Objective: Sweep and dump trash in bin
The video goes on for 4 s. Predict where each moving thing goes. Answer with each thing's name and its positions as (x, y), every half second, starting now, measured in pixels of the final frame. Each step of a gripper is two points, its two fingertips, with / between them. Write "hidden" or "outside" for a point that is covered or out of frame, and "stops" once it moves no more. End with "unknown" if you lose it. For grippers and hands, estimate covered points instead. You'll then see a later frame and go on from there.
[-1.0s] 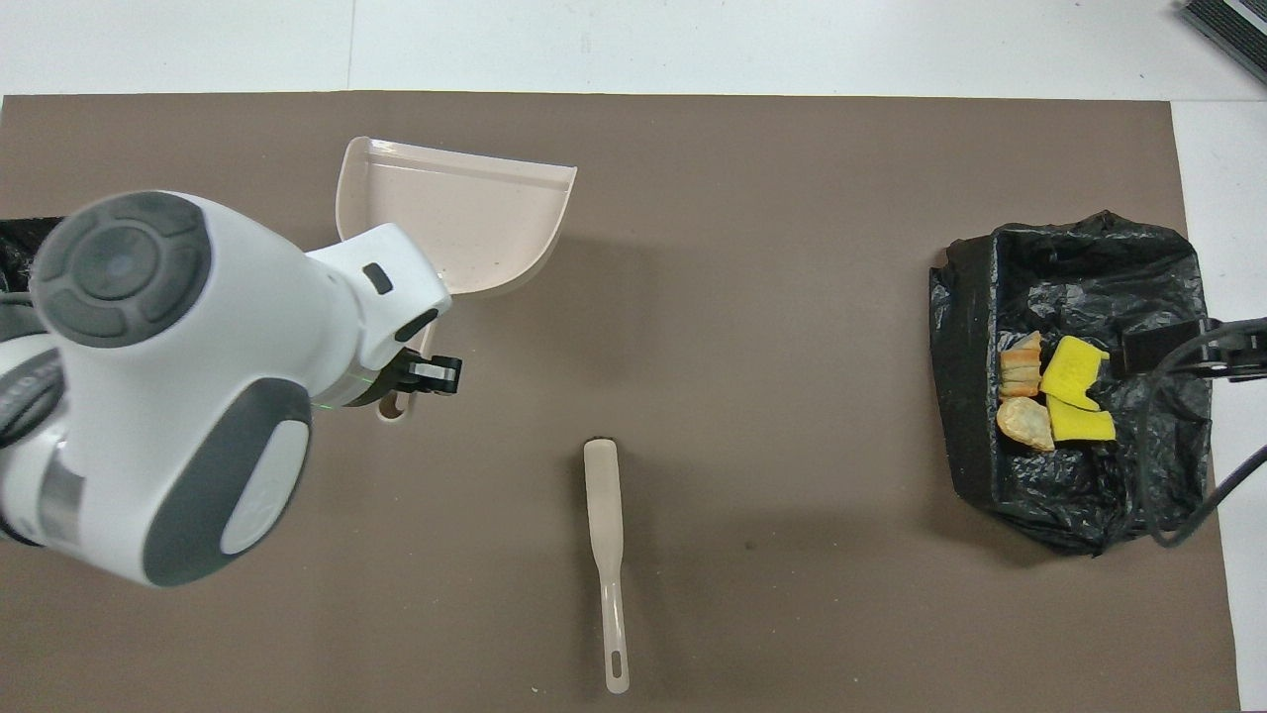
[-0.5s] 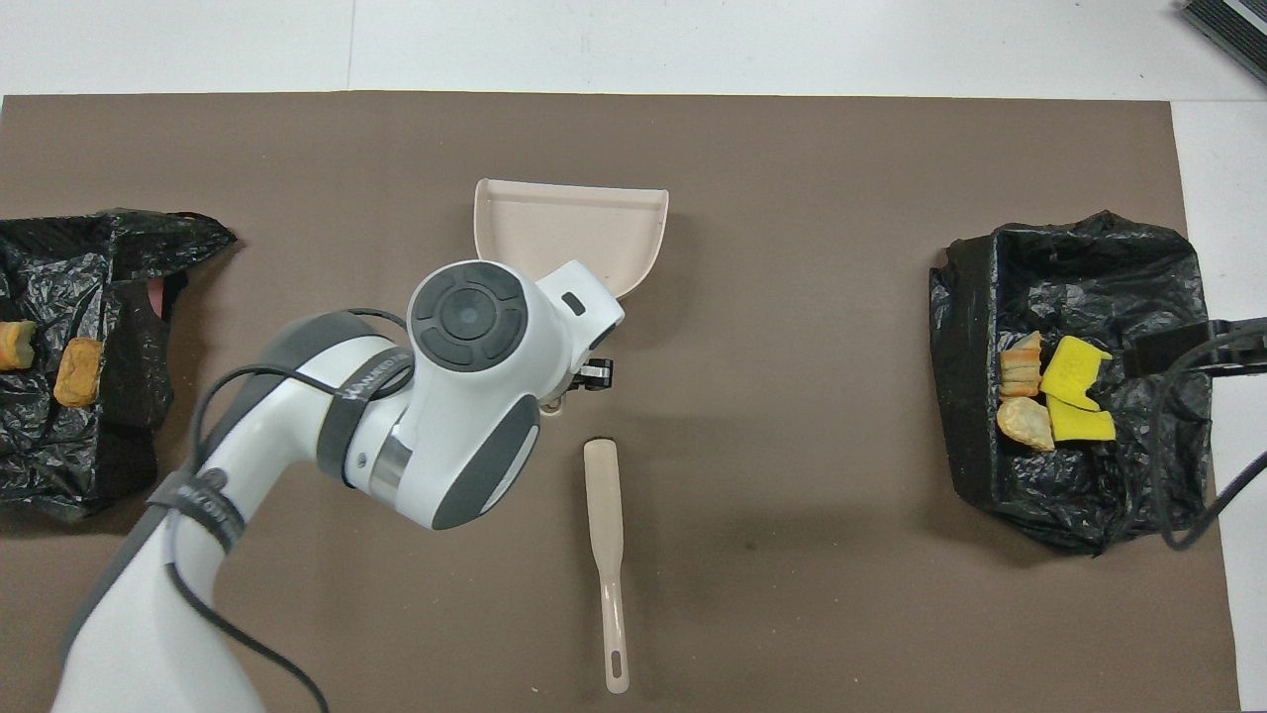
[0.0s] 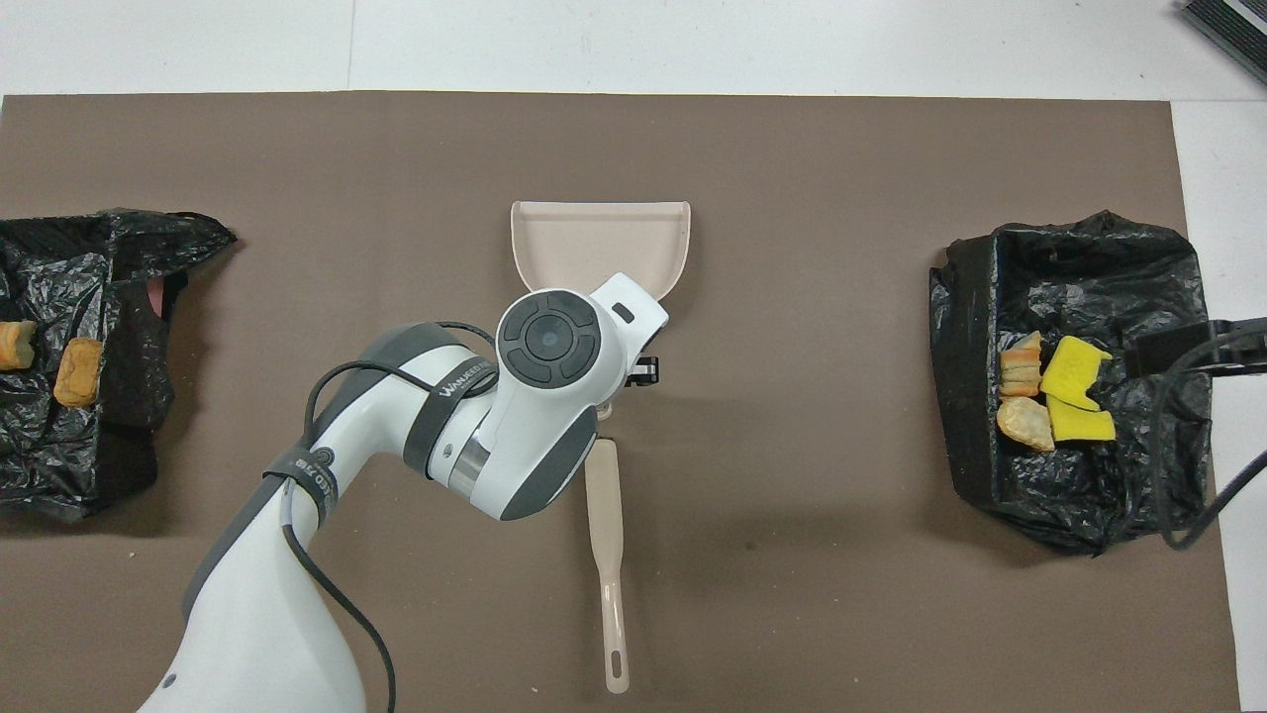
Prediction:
robot's left gripper: (620, 377)/(582, 378) (558, 304)/(480, 317) (395, 257)/(311, 265) (240, 266)/(154, 268) (169, 285)/(68, 282) (108, 346)/outside (116, 376)/(2, 372) stops

